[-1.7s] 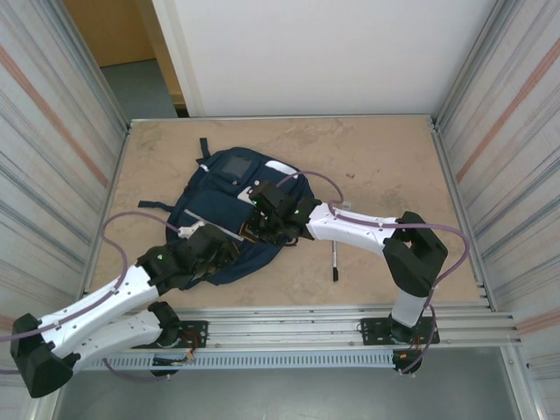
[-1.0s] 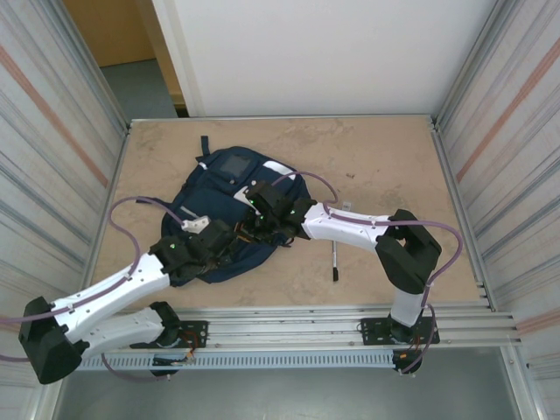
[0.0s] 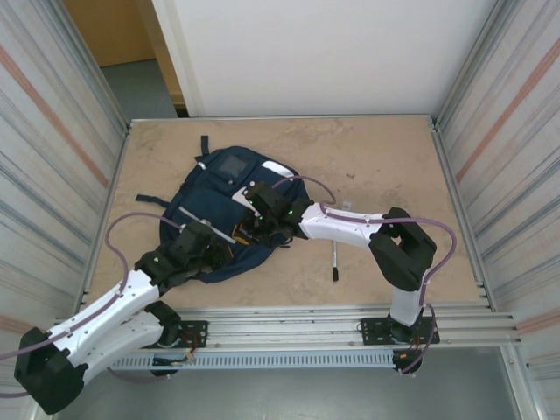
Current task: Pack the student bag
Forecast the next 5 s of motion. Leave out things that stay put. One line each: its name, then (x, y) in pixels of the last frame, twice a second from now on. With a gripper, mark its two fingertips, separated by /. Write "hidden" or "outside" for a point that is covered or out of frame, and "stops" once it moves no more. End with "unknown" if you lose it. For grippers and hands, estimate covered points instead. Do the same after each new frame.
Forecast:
navy blue backpack: (233, 214) (233, 214) (234, 214) (240, 208) (247, 197) (249, 195) (249, 195) (250, 196) (255, 197) (263, 203) (266, 205)
left gripper: (228, 262)/(232, 255) (223, 259)/(226, 254) (217, 256)/(219, 252) (218, 252)/(220, 249) (231, 248)/(232, 243) (248, 241)/(249, 233) (253, 236)/(254, 230) (248, 239)/(250, 235) (245, 241)/(247, 238) (267, 241)/(269, 237) (268, 240)/(271, 236)
right gripper: (235, 236)/(243, 242) (241, 233)/(249, 239) (247, 230)/(255, 235) (262, 221)/(269, 225) (280, 208)/(287, 212) (281, 207)/(288, 211) (280, 207)/(287, 211) (282, 203)/(292, 210) (295, 186)/(315, 203) (281, 201)/(307, 223) (287, 212)/(298, 222)

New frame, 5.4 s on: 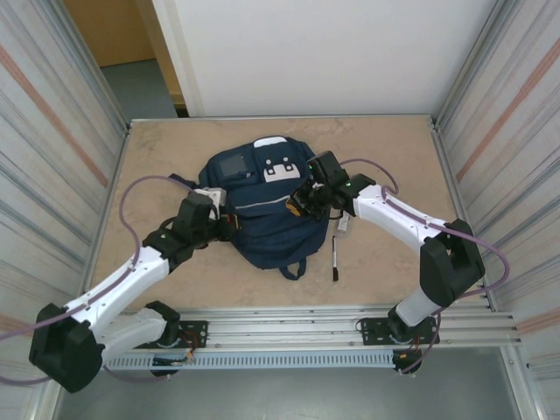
navy blue backpack: (267, 201) (269, 203) (267, 205) (268, 207) (268, 210) (268, 212) stops
left gripper: (238, 230)/(240, 227) (239, 232)/(241, 228) (246, 242)/(248, 238) (252, 244)/(254, 240) (244, 236)/(245, 233) (243, 232)/(244, 227) (251, 239)/(254, 227) (273, 250)/(277, 244) (280, 248)/(282, 245) (268, 235)/(270, 232) (260, 227)/(262, 223)
right gripper: (289, 208)/(297, 215) (292, 203)/(303, 209) (276, 215)/(282, 223) (271, 242)/(275, 249) (261, 235)/(264, 240) (259, 233)/(263, 239) (274, 225)/(284, 240) (336, 201)/(342, 213) (347, 201)/(352, 212) (339, 204)/(344, 216) (334, 206)/(339, 218)

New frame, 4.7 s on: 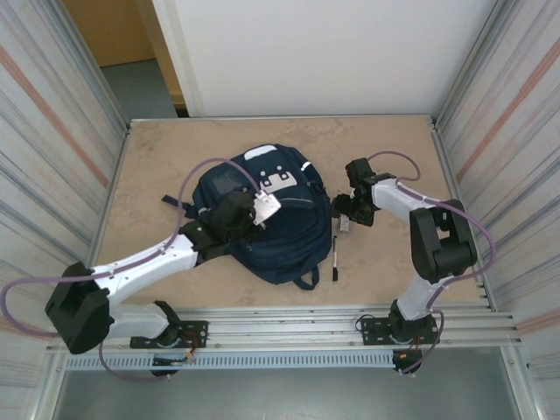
navy blue backpack: (265, 213) (263, 215) (261, 218) (262, 219) stops
small clear plastic case: (344, 217) (343, 217) (342, 216) (314, 224) (276, 234) (274, 230) (273, 240) (268, 234) (266, 223) (269, 217) (272, 215)
left gripper: (262, 229)/(263, 226) (258, 226)/(260, 222) (255, 223)/(258, 218) (256, 222)/(258, 217) (258, 223)/(261, 217) (258, 224)/(261, 219) (256, 225)/(259, 219) (251, 224)/(254, 219) stops
right gripper: (335, 205)/(341, 217) (333, 207)/(338, 218) (331, 209)/(335, 219) (304, 213)/(309, 223) (270, 218)/(275, 228) (267, 225)/(273, 236) (260, 241)/(269, 253) (262, 238)/(272, 252) (267, 226)/(276, 241) (269, 217)/(278, 231) (267, 215)/(277, 229)

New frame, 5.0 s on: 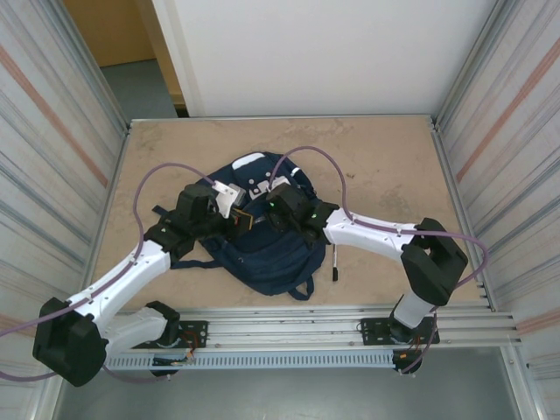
white marker with black cap: (334, 258) (334, 258) (334, 258) (334, 258) (336, 258) (337, 258) (337, 258) (327, 253) (302, 242) (277, 236) (277, 234)
right gripper: (267, 215)/(277, 229) (290, 230)/(295, 244) (328, 243)/(329, 259) (329, 250)/(330, 261) (323, 242)/(325, 254) (324, 238)/(326, 253) (330, 247)/(331, 260) (320, 248)/(322, 256) (296, 234)/(300, 242) (268, 219)/(277, 228) (267, 216)/(273, 223)

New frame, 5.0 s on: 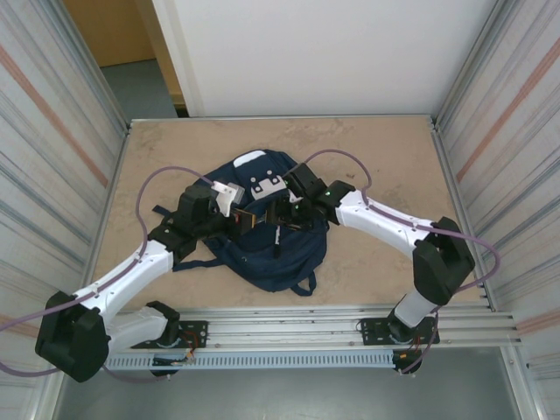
white marker with black cap: (277, 234) (277, 237) (275, 243) (274, 250) hidden hidden hidden hidden hidden hidden hidden
left gripper: (253, 224)/(255, 219) (250, 227)/(253, 221) (250, 228)/(253, 222) (250, 229)/(253, 224) (250, 232)/(253, 224) (250, 238)/(254, 225) (239, 243)/(245, 225) (222, 250)/(235, 232) (220, 251)/(239, 233) (224, 252)/(238, 236) (228, 252)/(238, 239)
right gripper: (267, 216)/(273, 223) (276, 228)/(280, 238) (272, 236)/(278, 245) (268, 244)/(276, 252) (270, 239)/(277, 250) (275, 226)/(280, 241) (281, 225)/(286, 242) (267, 239)/(272, 253) (272, 238)/(277, 252) (282, 226)/(286, 238) (271, 233)/(275, 244)

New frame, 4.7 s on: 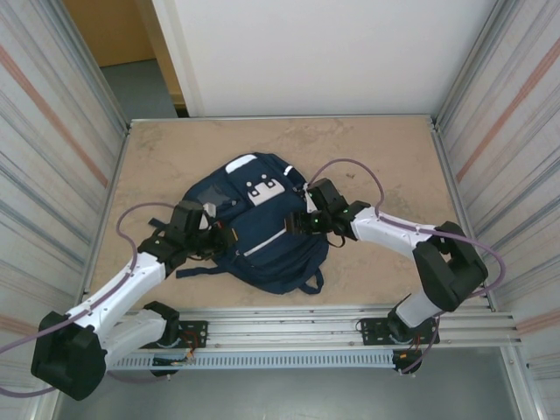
navy blue backpack: (258, 222) (259, 221) (260, 220) (261, 219) (261, 219) (257, 218) (256, 218) (259, 216) (256, 217) (253, 217) (250, 209)
left gripper: (226, 253)/(237, 237) (229, 252)/(239, 240) (233, 251)/(241, 243) (234, 251)/(241, 244) (232, 250)/(240, 244) (227, 249)/(235, 242) (218, 241)/(227, 232) (211, 225)/(223, 205) (215, 238)/(227, 222) (219, 251)/(230, 238) (214, 238)/(223, 228)
right gripper: (286, 221)/(290, 233) (262, 241)/(264, 251) (237, 261)/(239, 269) (229, 269)/(231, 276) (233, 269)/(234, 276) (252, 263)/(254, 272) (277, 256)/(284, 266) (267, 253)/(280, 267) (263, 253)/(275, 266) (259, 253)/(270, 265) (288, 237)/(294, 248)

